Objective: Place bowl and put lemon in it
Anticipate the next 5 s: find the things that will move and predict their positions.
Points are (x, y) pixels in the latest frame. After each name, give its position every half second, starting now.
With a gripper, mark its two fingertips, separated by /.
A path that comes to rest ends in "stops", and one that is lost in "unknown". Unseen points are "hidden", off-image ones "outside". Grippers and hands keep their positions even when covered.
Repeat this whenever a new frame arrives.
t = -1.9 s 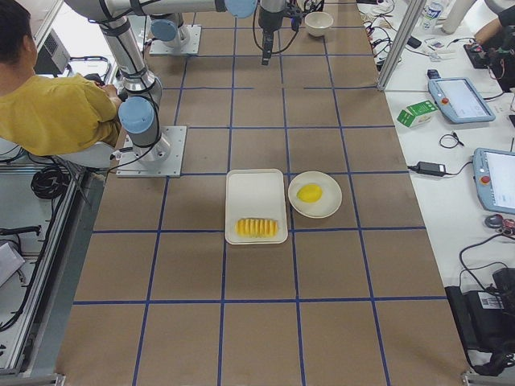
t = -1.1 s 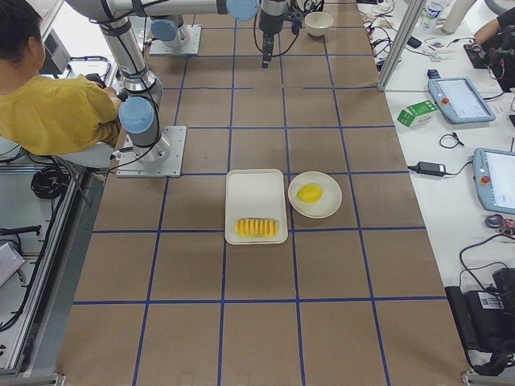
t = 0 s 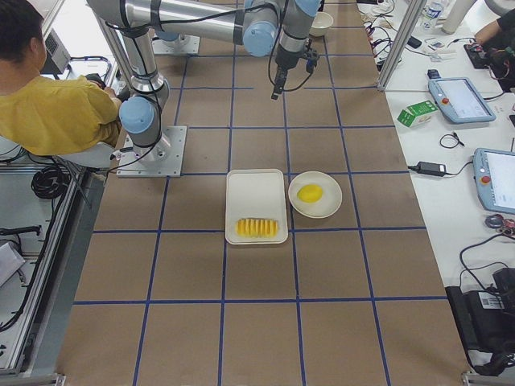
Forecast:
yellow lemon: (309, 193) (309, 193) (309, 193) (309, 193) (309, 193) (308, 192) (305, 188) (301, 167) (298, 141) (295, 122) (292, 108)
white bowl: (319, 23) (319, 23) (319, 23) (319, 23) (319, 23) (319, 23) (319, 23) (319, 24) (320, 23) (317, 37) (310, 64)
robot's left gripper: outside/(296, 3) (311, 1)/(310, 10) (314, 6)/(312, 15) (315, 8)/(315, 17) (316, 9)/(316, 18) (315, 12)/(316, 21) (315, 17)/(315, 24) (317, 19)/(317, 19) (318, 17)/(318, 17) (319, 27)/(319, 27) (310, 61)/(310, 61)
robot's right gripper: (280, 91)/(278, 107) (294, 119)/(295, 137) (310, 154)/(315, 173) (312, 175)/(319, 194) (309, 179)/(316, 198) (308, 184)/(314, 200) (306, 185)/(310, 198) (302, 154)/(305, 167) (299, 127)/(301, 139) (297, 112)/(298, 124) (295, 98)/(296, 109)

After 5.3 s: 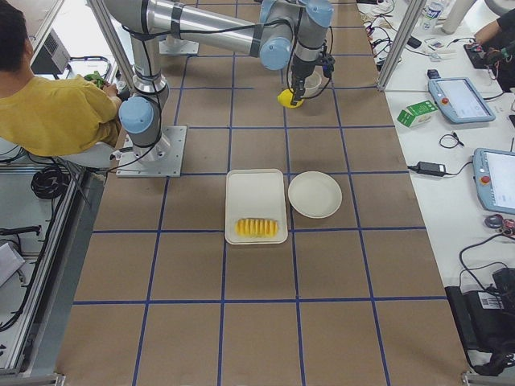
yellow lemon: (291, 99) (291, 90) (291, 81) (291, 73) (293, 69) (294, 66) (293, 68) (290, 73) (289, 75) stops
white bowl: (306, 82) (300, 80) (293, 78) (289, 77) stops
robot's left gripper: (300, 78)/(300, 78) (287, 76)/(287, 76) (287, 70)/(287, 70) (287, 64)/(289, 69) (291, 30)/(294, 38) outside/(280, 7) outside outside outside stops
robot's right gripper: (292, 93)/(293, 104) (290, 81)/(290, 93) (291, 71)/(291, 82) (292, 68)/(291, 78) (292, 62)/(292, 72) (297, 60)/(296, 69) (295, 62)/(295, 71) (292, 67)/(292, 76) (288, 73)/(287, 82) (289, 69)/(288, 82) (296, 59)/(295, 73)

